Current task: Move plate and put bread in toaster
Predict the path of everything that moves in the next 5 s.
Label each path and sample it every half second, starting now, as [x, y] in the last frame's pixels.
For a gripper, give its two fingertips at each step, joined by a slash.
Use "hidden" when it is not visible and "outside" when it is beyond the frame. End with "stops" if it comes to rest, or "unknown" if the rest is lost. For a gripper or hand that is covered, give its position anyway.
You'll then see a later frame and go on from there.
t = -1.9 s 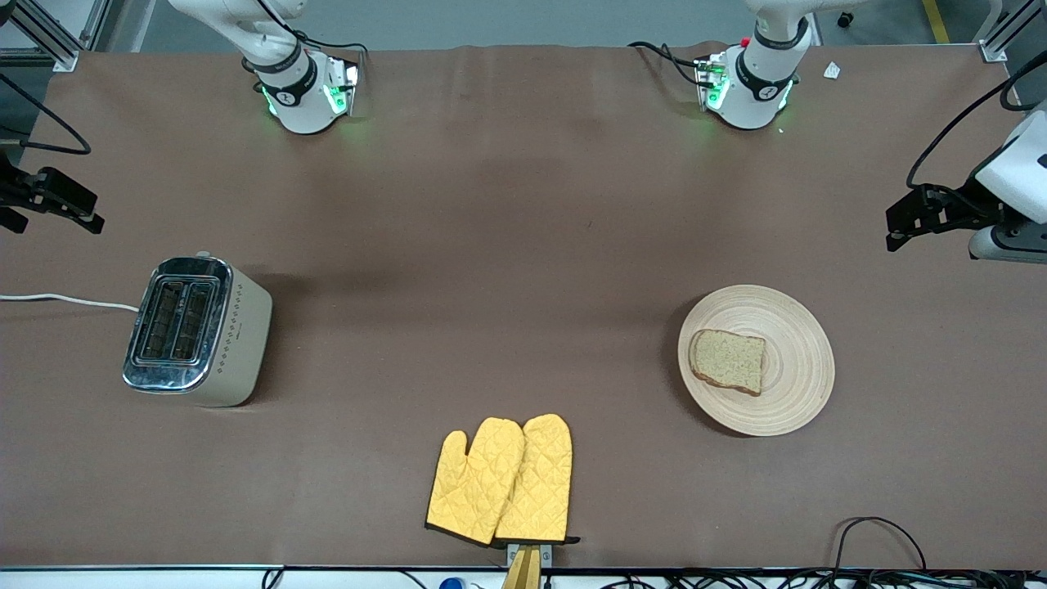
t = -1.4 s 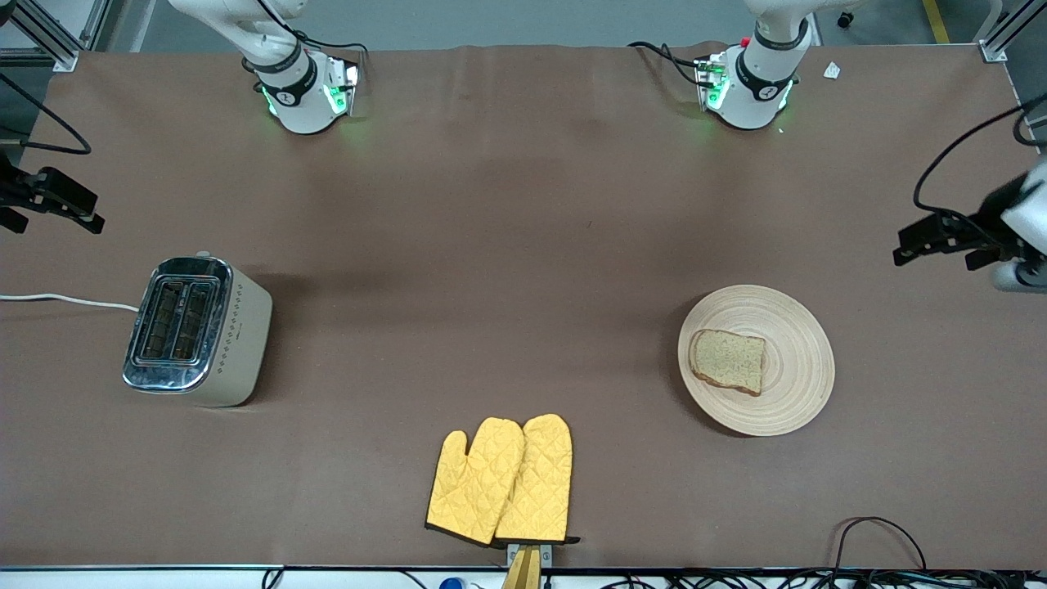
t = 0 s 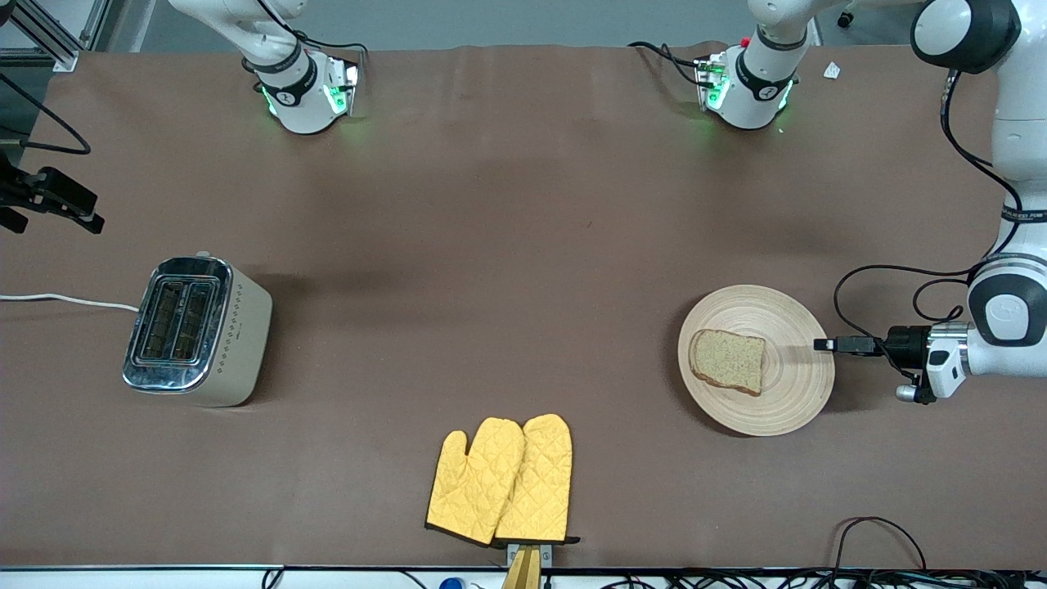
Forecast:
round wooden plate: [756, 360] [756, 360] [750, 360] [703, 356] [584, 350] [473, 344] [440, 338] stops
slice of bread: [728, 360] [728, 360] [722, 361] [676, 356] [558, 349] [448, 347] [418, 341] stops
robot's left gripper: [814, 346]/[831, 347] [814, 360]/[826, 364] [810, 366]/[813, 367] [764, 369]/[766, 371] [643, 360]/[645, 362] [528, 351]/[531, 352] [487, 335]/[490, 336] [489, 347]/[505, 351] [589, 370]/[614, 376] [722, 374]/[762, 389] [823, 326]/[885, 345]
robot's right gripper: [26, 227]/[98, 228] [26, 227]/[98, 227] [26, 227]/[98, 227] [26, 227]/[98, 227] [26, 227]/[97, 227] [22, 226]/[94, 227] [22, 227]/[93, 227] [24, 228]/[95, 229] [73, 229]/[136, 232] [204, 310]/[255, 320] [318, 336]/[362, 350]

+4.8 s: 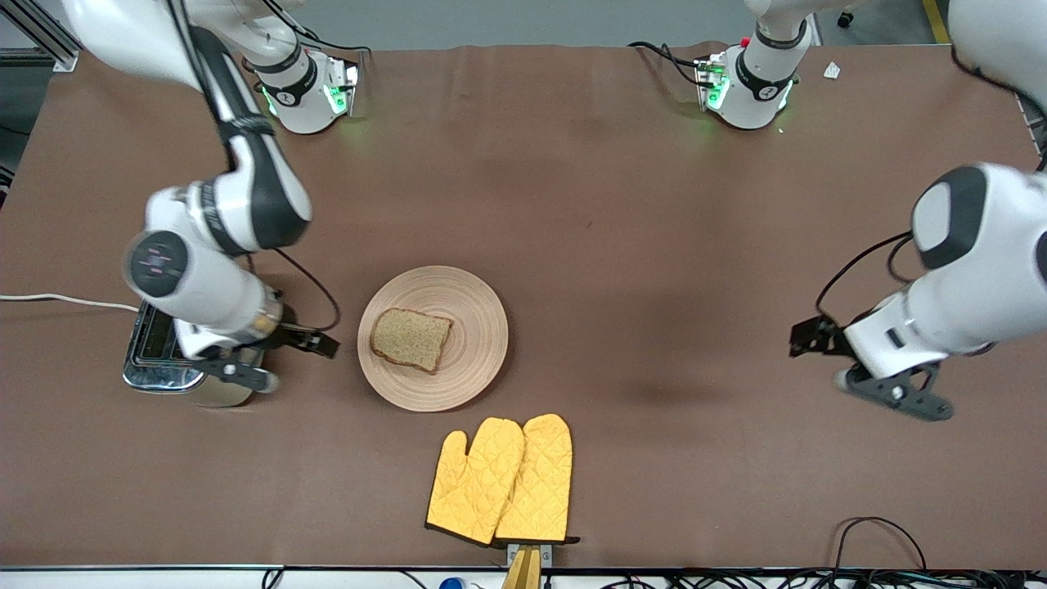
slice of bread: [411, 339] [411, 339] [411, 339] [411, 339] [411, 339] [411, 342] [408, 347] [358, 346] [266, 321] [168, 292] [134, 296]
robot's left gripper: [794, 351]/[850, 371] [867, 283]/[937, 297] [874, 258]/[948, 271] [870, 254]/[946, 267] [885, 249]/[962, 258] [868, 235]/[940, 238] [870, 238]/[942, 240] stops
robot's right gripper: [286, 338]/[331, 353] [340, 334]/[383, 347] [352, 325]/[392, 336] [364, 325]/[394, 333] [369, 325]/[392, 331] [380, 328]/[382, 329] [377, 329]/[380, 330] [328, 324]/[330, 325] [230, 296]/[233, 296] [151, 283]/[154, 283] [117, 289]/[121, 290]

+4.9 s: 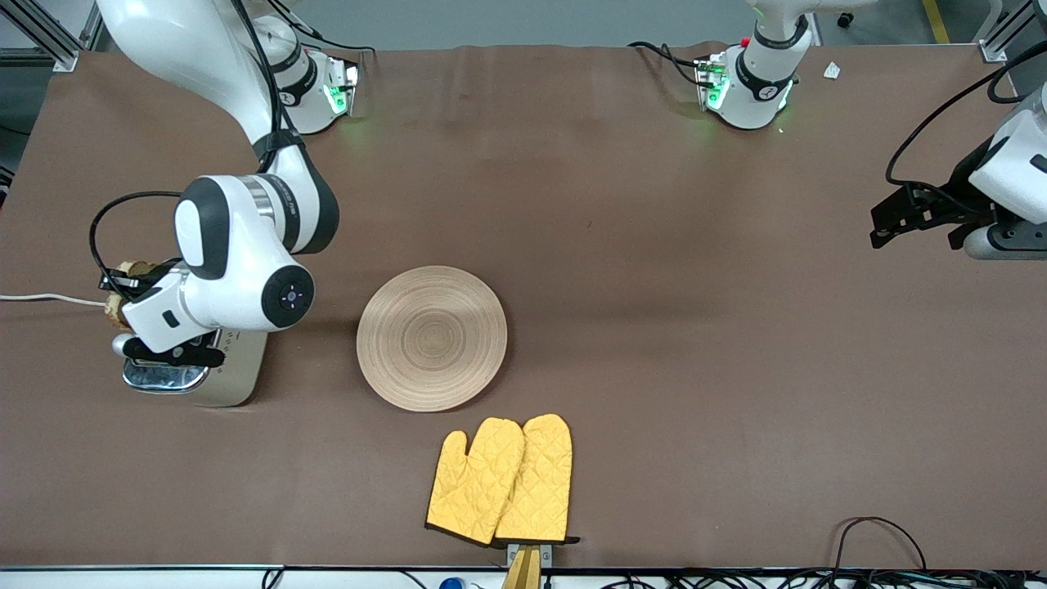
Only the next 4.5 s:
slice of bread: [133, 294] [138, 303] [152, 311] [170, 320] [180, 326] stops
robot's right gripper: [118, 286]/[121, 287] [122, 293]/[125, 294] [131, 295]/[134, 296] [134, 297]/[147, 300] [150, 298]/[204, 309] [179, 272]/[243, 290] [134, 220]/[200, 245] [46, 241]/[112, 251] [41, 233]/[109, 236] [47, 213]/[114, 216]

